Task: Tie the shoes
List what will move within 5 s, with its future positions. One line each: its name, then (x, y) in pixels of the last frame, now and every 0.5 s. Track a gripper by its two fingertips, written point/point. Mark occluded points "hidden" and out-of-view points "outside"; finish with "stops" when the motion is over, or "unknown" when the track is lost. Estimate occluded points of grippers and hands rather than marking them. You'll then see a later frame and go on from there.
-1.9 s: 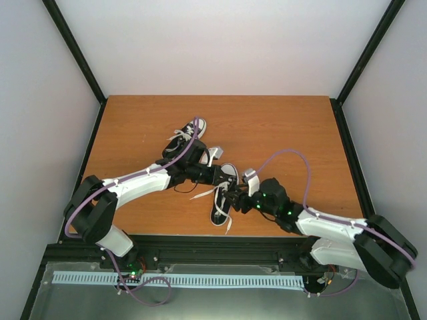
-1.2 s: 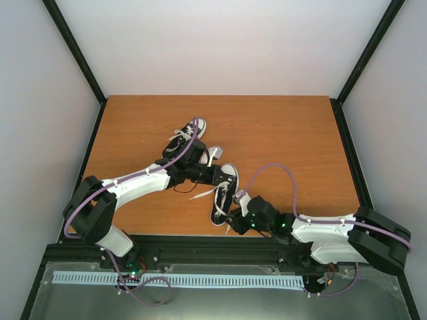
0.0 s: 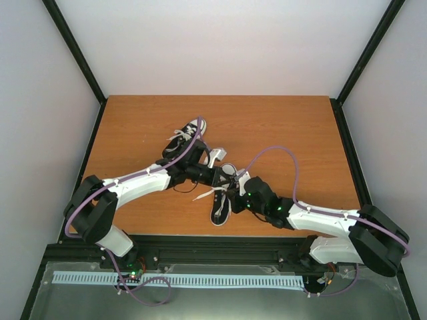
robot's left gripper: (230, 181)/(230, 181) (226, 189)/(226, 189) (215, 199)/(215, 199) (203, 200)/(214, 202) (209, 188)/(220, 187) (216, 186)/(220, 186) (219, 183)/(219, 183) (219, 183)/(219, 183) (219, 186)/(219, 186) (217, 189)/(218, 189) (212, 188)/(219, 189)
robot's right gripper: (226, 192)/(227, 192) (238, 193)/(238, 193) (236, 186)/(237, 186) (237, 188)/(238, 187) (237, 189)/(238, 189) (234, 190)/(234, 190) (227, 183)/(227, 183) (222, 188)/(222, 188) stops

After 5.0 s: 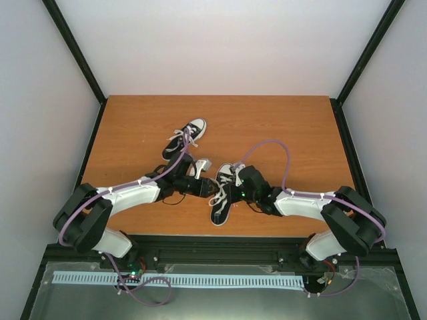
robot's left gripper: (212, 188)/(219, 189) (210, 186)/(216, 187) (215, 186)/(220, 186) (217, 186)/(222, 186) (219, 185)/(223, 186) (221, 187)/(224, 187) stops

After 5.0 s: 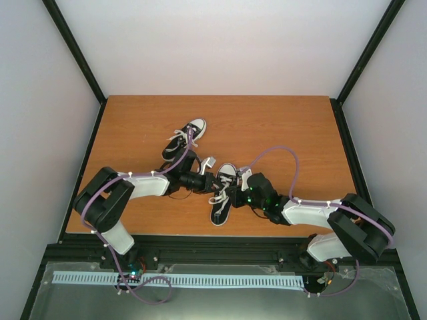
robot's right gripper: (225, 190)/(227, 189) (221, 194)/(233, 188) (202, 204)/(209, 199) (207, 201)/(215, 195) (216, 197)/(217, 197) (217, 192)/(218, 192) (231, 192)/(231, 192) (229, 190)/(240, 187) (210, 194)/(221, 188) (206, 201)/(215, 196) (217, 196)/(217, 196)

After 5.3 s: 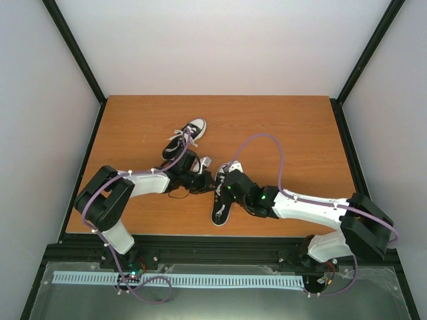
robot's left gripper: (219, 187)/(219, 187) (213, 182)/(213, 182) (211, 182)/(211, 182) (211, 183)/(211, 183) (213, 182)/(213, 182) (213, 182)/(213, 182) (213, 182)/(213, 182) (214, 180)/(214, 180) (214, 181)/(214, 181) (215, 180)/(215, 180) (217, 178)/(218, 178)
robot's right gripper: (223, 184)/(223, 184) (234, 179)/(235, 179) (236, 176)/(236, 176) (226, 170)/(234, 171) (233, 186)/(245, 184) (231, 191)/(242, 188) (237, 171)/(248, 171) (234, 196)/(239, 193) (231, 197)/(235, 194) (231, 196)/(235, 194) (231, 194)/(232, 194)

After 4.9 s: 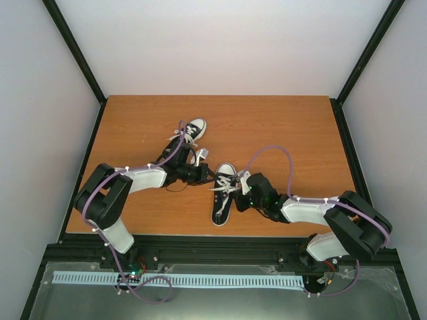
robot's left gripper: (217, 178)/(217, 178) (204, 186)/(215, 184) (210, 190)/(219, 196) (212, 186)/(219, 193) (216, 188)/(218, 190) (214, 188)/(214, 188) (205, 194)/(205, 194) (197, 198)/(197, 198) (202, 179)/(208, 180) (203, 176)/(213, 176) (213, 190)/(220, 189)
robot's right gripper: (231, 194)/(232, 194) (233, 195)/(233, 195) (232, 195)/(233, 195) (231, 195)/(232, 195) (231, 195)/(231, 195) (231, 195)/(231, 195) (236, 201)/(236, 201) (241, 207)/(242, 207) (237, 208)/(249, 205) (244, 194)/(257, 196) (239, 193)/(247, 197)

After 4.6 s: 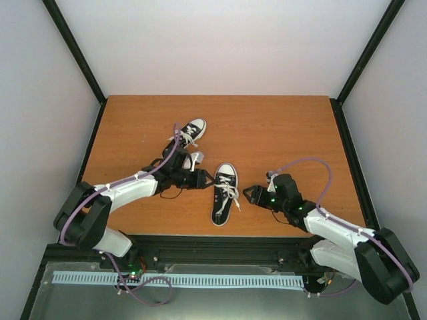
robot's left gripper: (207, 183)/(215, 182) (215, 191)/(221, 190) (220, 189)/(225, 187) (222, 188)/(227, 186) (224, 189)/(227, 188) (223, 187)/(223, 187) (216, 190)/(216, 190) (208, 197)/(208, 197) stops
robot's right gripper: (244, 191)/(254, 195) (238, 192)/(245, 196) (235, 193)/(239, 196) (234, 191)/(236, 192) (235, 191)/(236, 192) (237, 186)/(238, 186) (238, 178)/(238, 178) (242, 170)/(242, 171) (235, 170)/(241, 171) (236, 183)/(243, 187) (234, 183)/(237, 187)

